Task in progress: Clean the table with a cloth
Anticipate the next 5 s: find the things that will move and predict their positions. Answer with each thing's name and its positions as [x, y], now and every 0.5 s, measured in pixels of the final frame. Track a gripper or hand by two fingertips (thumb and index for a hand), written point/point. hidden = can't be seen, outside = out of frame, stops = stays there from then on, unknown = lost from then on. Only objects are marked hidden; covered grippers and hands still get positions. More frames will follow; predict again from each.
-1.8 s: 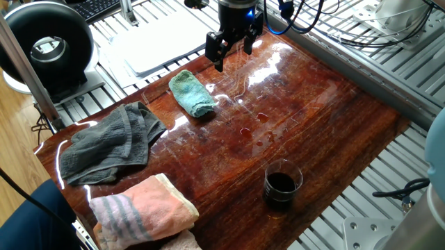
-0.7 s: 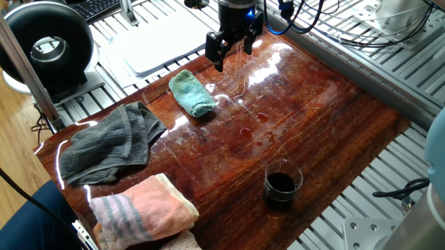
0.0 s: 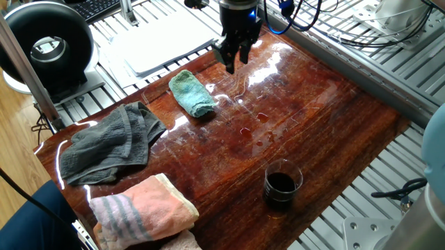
gripper: [237, 68]/[238, 68] [225, 70]/[227, 69] [197, 76]/[209, 66] [188, 86]/[203, 67] [188, 93]/[201, 74] [190, 93]/[196, 83] [186, 92]/[189, 89] [190, 89]/[190, 89] [186, 92]/[193, 85] [189, 88]/[189, 88] [188, 85]/[188, 84]

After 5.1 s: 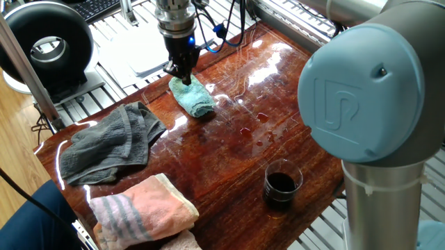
human hand: outside outside outside outside outside outside outside outside outside [91, 7]/[85, 12] [92, 21]/[86, 24]
gripper: [187, 84]/[188, 83] [194, 81]/[201, 74] [201, 81]/[215, 64] [206, 78]/[207, 76] [197, 82]/[212, 70] [203, 78]/[203, 78] [201, 77]/[201, 77] [196, 82]/[208, 73] [201, 78]/[201, 78] [195, 80]/[204, 74] [195, 79]/[202, 74]

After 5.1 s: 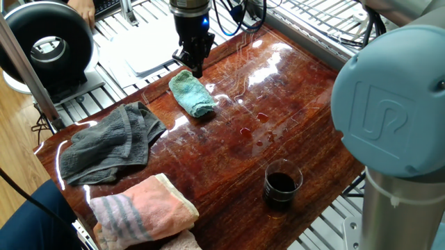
human hand: [92, 24]/[87, 26] [95, 14]/[89, 21] outside outside outside outside [92, 21]/[88, 24] [92, 22]/[87, 24] [92, 26]/[87, 26] [96, 18]/[91, 24] [90, 2]/[83, 8]
gripper: [195, 79]/[202, 74] [191, 84]/[197, 79] [189, 109]/[189, 109] [198, 116]/[199, 116] [206, 113]/[207, 112] [211, 111]/[211, 111] [213, 110]/[213, 110] [214, 112]/[214, 112] [212, 108]/[213, 107] [205, 101]/[205, 101] [193, 103]/[209, 89]

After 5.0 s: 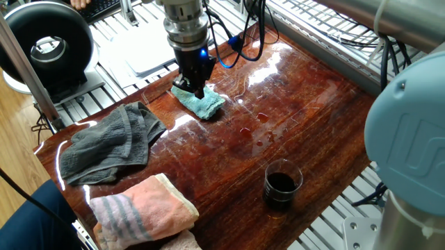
gripper: [192, 102]/[208, 89] [196, 94]/[196, 93] [193, 92]/[193, 92] [192, 90]/[193, 90] [193, 86]/[193, 86] [194, 84]/[194, 84] [191, 85]/[191, 84] stops

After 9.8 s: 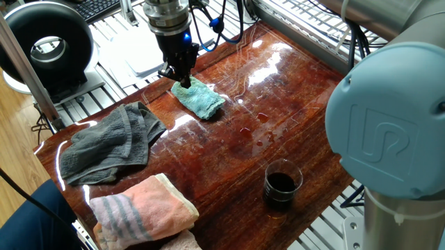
human hand: outside outside outside outside outside outside outside [92, 8]/[87, 12] [94, 25]/[88, 25] stops
gripper: [187, 87]/[188, 87] [187, 87]/[188, 87] [187, 87]/[188, 86] [189, 84]/[189, 84] [192, 83]/[200, 73] [196, 73]/[196, 73] [190, 72]/[190, 72] [194, 71]/[194, 71] stops

